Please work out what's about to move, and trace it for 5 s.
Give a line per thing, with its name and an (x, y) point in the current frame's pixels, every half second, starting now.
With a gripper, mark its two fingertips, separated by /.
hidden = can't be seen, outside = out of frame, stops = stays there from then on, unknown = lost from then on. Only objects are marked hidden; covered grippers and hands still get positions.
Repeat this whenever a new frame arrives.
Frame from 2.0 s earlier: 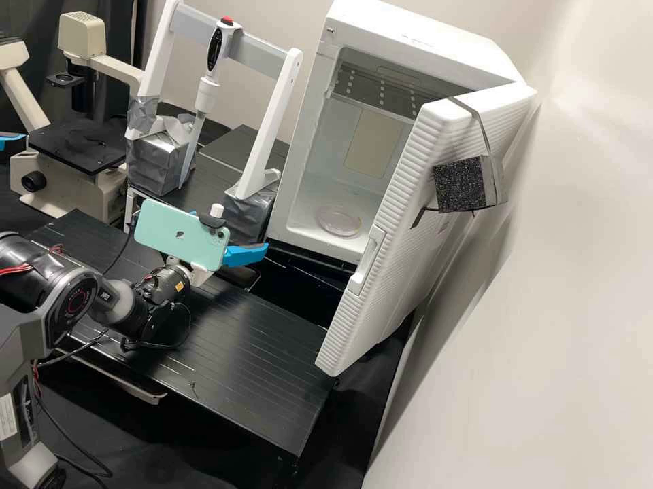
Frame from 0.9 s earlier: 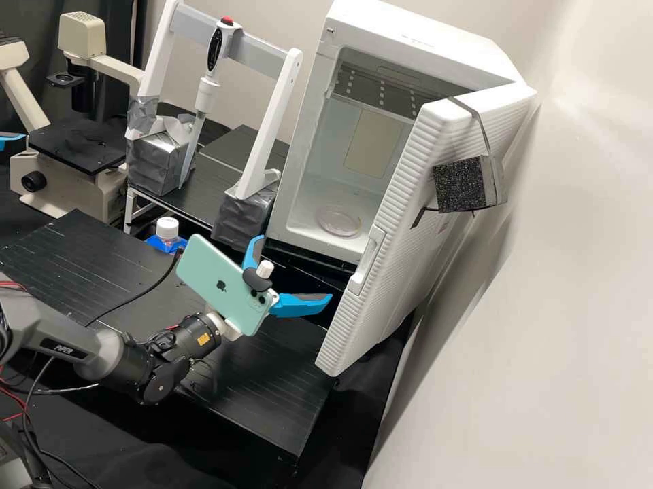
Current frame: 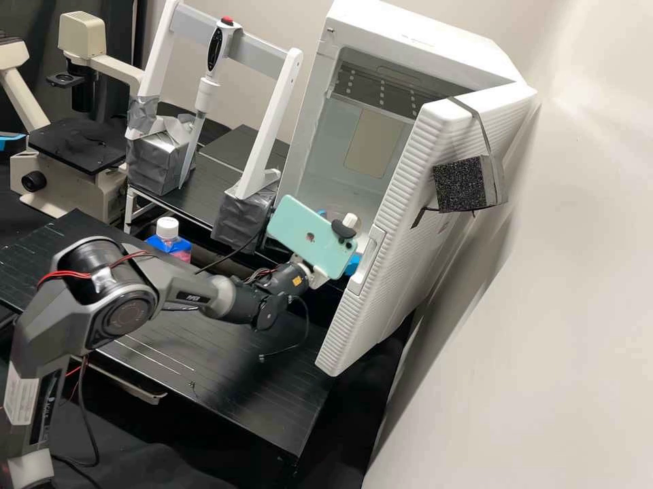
robot's right gripper: (389, 262)/(329, 216) (390, 238)/(331, 197) (384, 223)/(325, 186) (381, 223)/(321, 190) (381, 222)/(321, 191) (386, 213)/(325, 182) (370, 229)/(308, 197) (371, 239)/(311, 206) (367, 236)/(320, 209) (362, 231)/(315, 204) (375, 232)/(317, 198)

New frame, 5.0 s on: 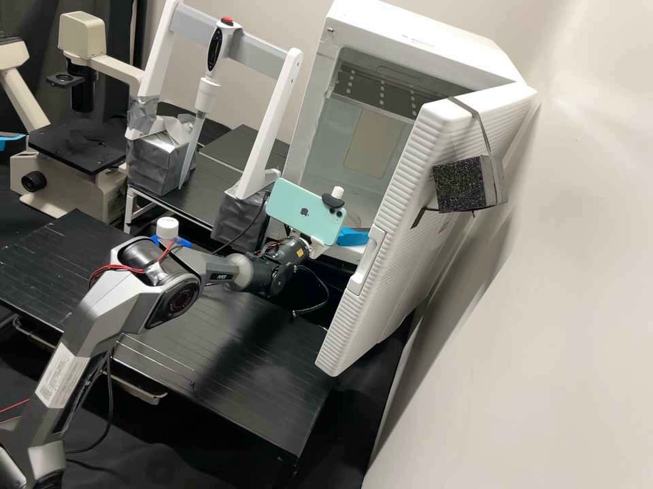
clear petri dish: (339, 220) (339, 220) (339, 220) (342, 217) (337, 217) (317, 226) (298, 235) (257, 234) (193, 214) (137, 182) (109, 153)
robot's right gripper: (375, 232)/(317, 198) (370, 227)/(324, 201) (369, 228)/(323, 201) (375, 230)/(329, 201) (382, 219)/(335, 189) (384, 236)/(337, 204) (362, 257)/(313, 220) (304, 251)/(249, 216) (221, 206)/(155, 180) (168, 179)/(99, 162) (139, 145)/(66, 133)

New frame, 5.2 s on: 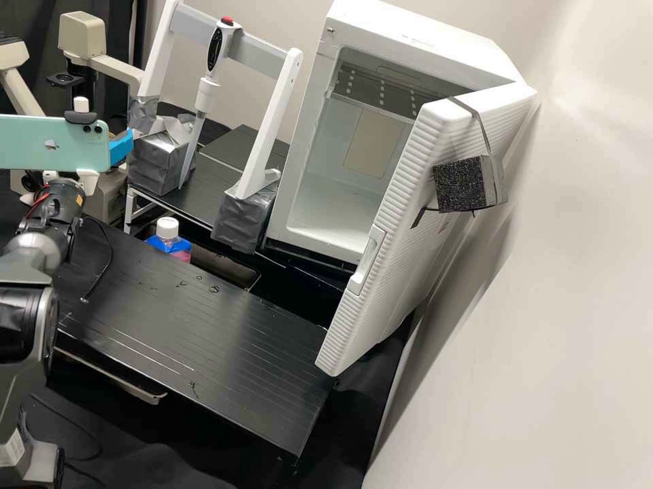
robot's right gripper: (127, 133)/(54, 124) (123, 126)/(55, 116) (118, 118)/(52, 107) (119, 129)/(57, 120) (119, 130)/(60, 121) (123, 139)/(65, 132) (117, 132)/(59, 127) (120, 135)/(46, 127) (120, 138)/(46, 130) (123, 142)/(48, 134) (121, 136)/(40, 133)

